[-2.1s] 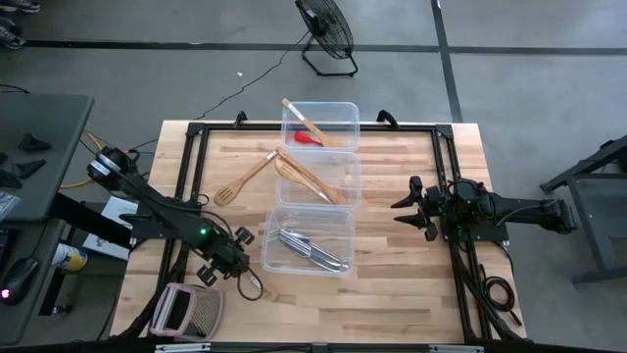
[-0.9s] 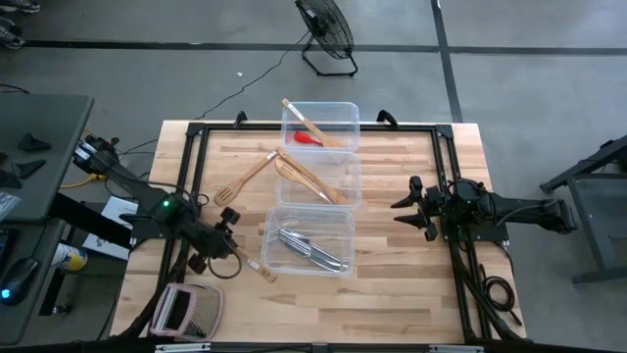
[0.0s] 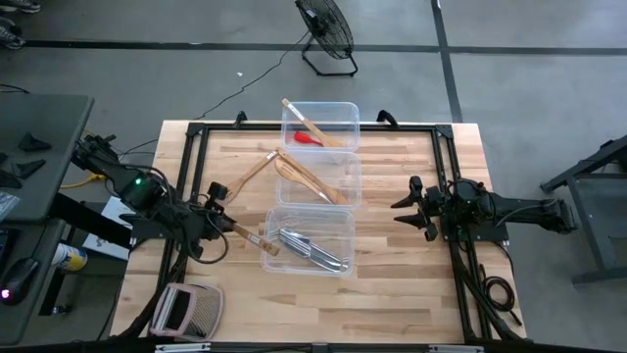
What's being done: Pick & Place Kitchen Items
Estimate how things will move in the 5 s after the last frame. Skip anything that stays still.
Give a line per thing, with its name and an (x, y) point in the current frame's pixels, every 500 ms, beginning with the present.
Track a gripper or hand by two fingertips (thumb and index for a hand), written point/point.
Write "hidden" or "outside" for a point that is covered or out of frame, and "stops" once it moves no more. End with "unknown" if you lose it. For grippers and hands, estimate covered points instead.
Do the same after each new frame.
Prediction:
wooden spoon: (238, 228) (244, 219) (250, 210) (262, 189) (287, 164) (318, 146) (328, 138) (318, 142) (310, 149) (310, 161) (308, 177)
robot's left gripper: (235, 222)/(233, 227) (238, 216)/(237, 221) (247, 211)/(246, 217) (259, 180)/(260, 186) (284, 164)/(285, 170) (315, 145)/(317, 150) (332, 138)/(335, 141) (317, 145)/(321, 146) (311, 151)/(314, 150) (312, 156)/(316, 156) (315, 156)/(321, 156)

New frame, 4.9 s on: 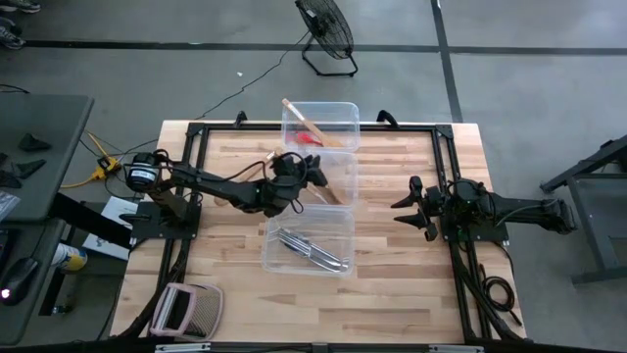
human hand: outside outside outside outside outside (214, 351)/(218, 348) (214, 351)/(220, 343) (223, 350)/(227, 341) (238, 350)/(236, 341) (237, 351)/(238, 348) (237, 351)/(239, 348)
robot's left gripper: (313, 154)/(320, 155) (318, 151)/(325, 152) (326, 138)/(334, 142) (318, 126)/(326, 132) (300, 109)/(305, 116) (274, 111)/(279, 118) (255, 130)/(262, 134) (247, 147)/(258, 154) (241, 158)/(251, 166) (243, 169)/(252, 179) (243, 175)/(252, 183)

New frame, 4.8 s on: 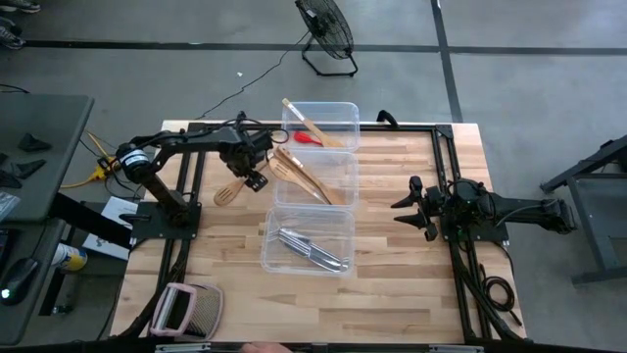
slotted wooden fork: (244, 179) (244, 179) (244, 179) (244, 179) (244, 179) (245, 179) (244, 179) (243, 179) (242, 179) (240, 172) (242, 158)
human hand: (238, 351)/(240, 348) (236, 351)/(238, 347) (237, 351)/(238, 345) (236, 351)/(237, 344) (239, 351)/(240, 345) (241, 351)/(242, 347) (238, 351)/(240, 347) (234, 351)/(237, 347) (230, 351)/(234, 347) (225, 351)/(229, 349) outside
robot's left gripper: (244, 174)/(253, 182) (243, 173)/(253, 182) (245, 176)/(253, 185) (244, 176)/(253, 184) (243, 179)/(251, 188) (244, 180)/(250, 186) (244, 182)/(248, 185) (244, 182)/(247, 184) (239, 178)/(242, 180) (239, 171)/(242, 173) (240, 162)/(244, 163)

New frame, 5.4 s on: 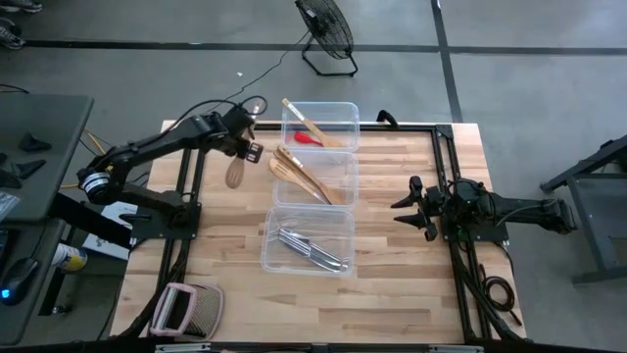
slotted wooden fork: (244, 146) (248, 120) (261, 101) (280, 100) (293, 114) (305, 131) (308, 138) (305, 139) (303, 143) (303, 148) (305, 152)
robot's left gripper: (242, 147)/(246, 149) (245, 121)/(249, 123) (255, 104)/(259, 106) (278, 104)/(281, 107) (291, 111)/(294, 115) (304, 129)/(306, 133) (309, 146)/(310, 151) (304, 142)/(306, 145) (307, 147)/(310, 148) (311, 155)/(313, 156) (310, 156)/(313, 157)

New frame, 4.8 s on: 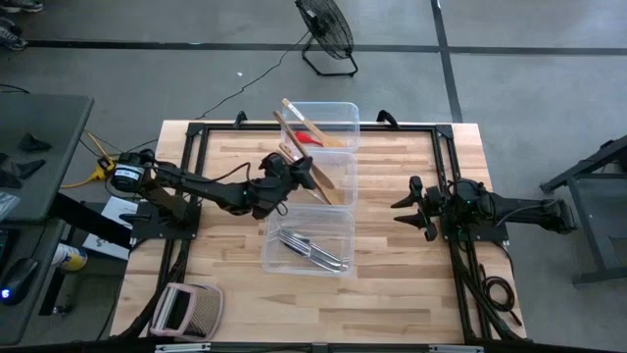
slotted wooden fork: (304, 151) (305, 155) (305, 157) (309, 161) (312, 170) (312, 176) stops
robot's left gripper: (308, 156)/(312, 157) (310, 158)/(313, 158) (307, 162)/(312, 163) (310, 165)/(315, 166) (306, 163)/(316, 165) (309, 143)/(320, 152) (313, 139)/(318, 152) (281, 147)/(286, 160) (256, 160)/(260, 171) (255, 174)/(257, 186) (249, 177)/(250, 189)

